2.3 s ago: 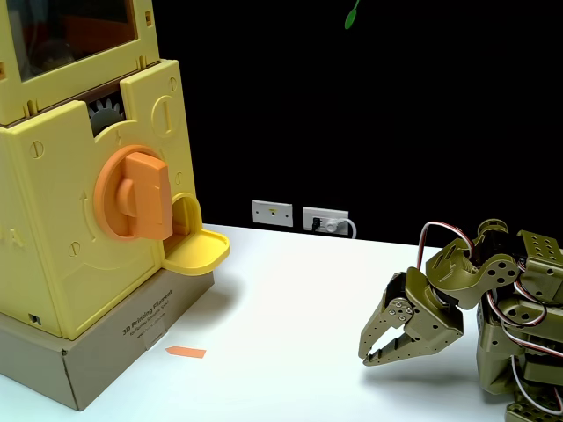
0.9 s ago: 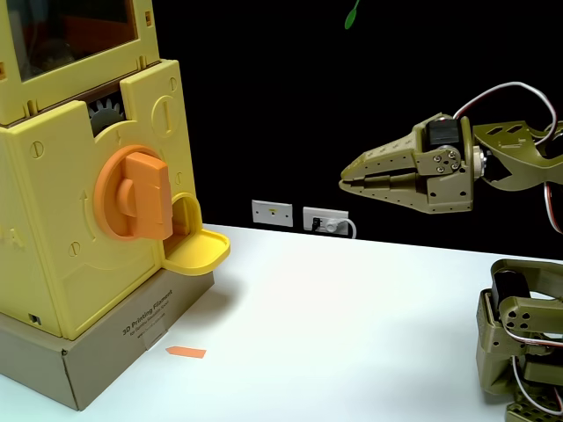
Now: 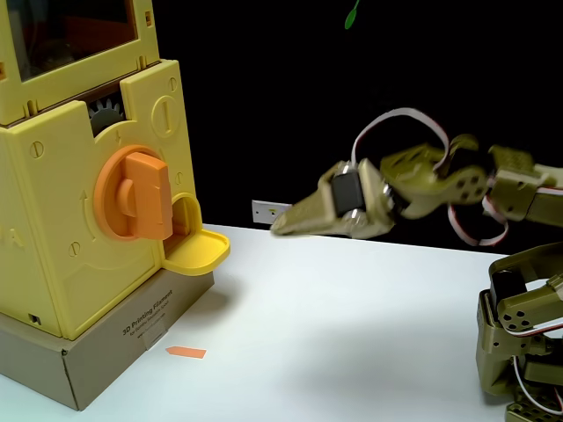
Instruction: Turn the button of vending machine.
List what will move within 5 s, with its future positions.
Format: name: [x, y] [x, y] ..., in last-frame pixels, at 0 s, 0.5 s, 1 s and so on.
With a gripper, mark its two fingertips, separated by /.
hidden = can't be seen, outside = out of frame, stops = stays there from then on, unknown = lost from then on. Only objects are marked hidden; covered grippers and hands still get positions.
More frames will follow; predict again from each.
gripper: [273, 227]/[273, 227] [249, 224]/[249, 224] [222, 222]/[206, 237] [186, 204]/[160, 216] [156, 201]/[136, 208] [151, 197]/[140, 201] [148, 202]/[143, 204] [147, 201]/[142, 202] [143, 208]/[139, 203] [137, 200]/[138, 189] [135, 197]/[139, 188]

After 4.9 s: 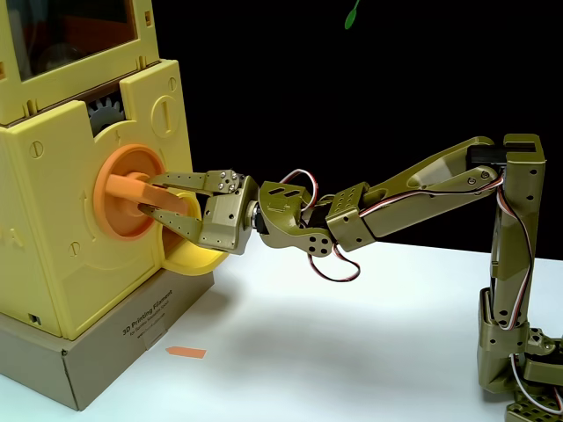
gripper: [135, 198]/[139, 187] [136, 188]/[140, 183] [141, 186]/[145, 184] [141, 183]/[153, 174] [181, 214]/[194, 185] [251, 232]/[232, 182] [212, 211]/[181, 218] [178, 203]/[148, 203] [156, 195]/[134, 194] [150, 200]/[136, 202] [147, 197]/[140, 198]

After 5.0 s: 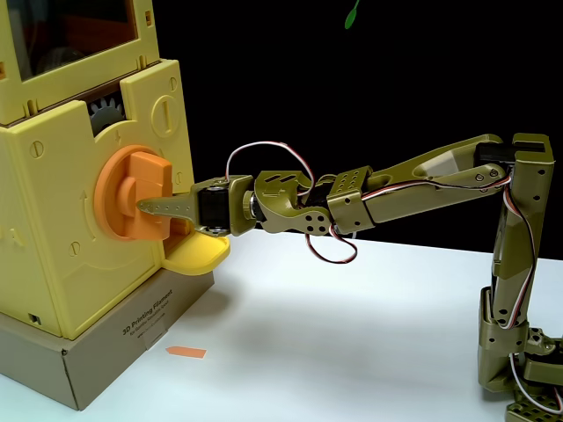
gripper: [147, 197]/[140, 198] [147, 195]/[142, 195] [145, 192]/[143, 185] [143, 196]/[145, 185] [143, 187]/[148, 182] [143, 183]/[148, 181] [144, 180]/[163, 166] [183, 183]/[198, 166] [272, 229]/[271, 211] [302, 280]/[302, 279] [324, 305]/[323, 305]

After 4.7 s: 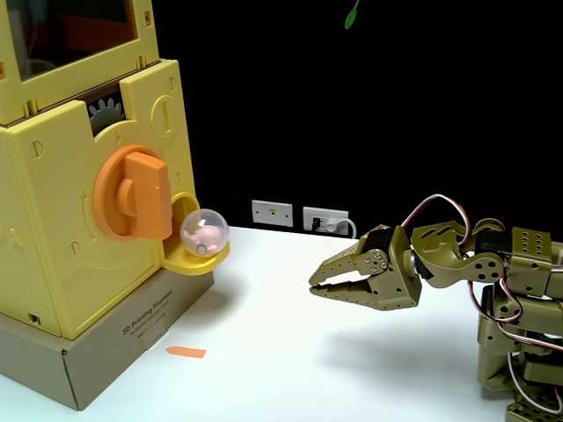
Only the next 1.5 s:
gripper: [309, 289]/[309, 288] [351, 337]/[351, 337] [365, 350]/[365, 350] [365, 350]/[365, 350]

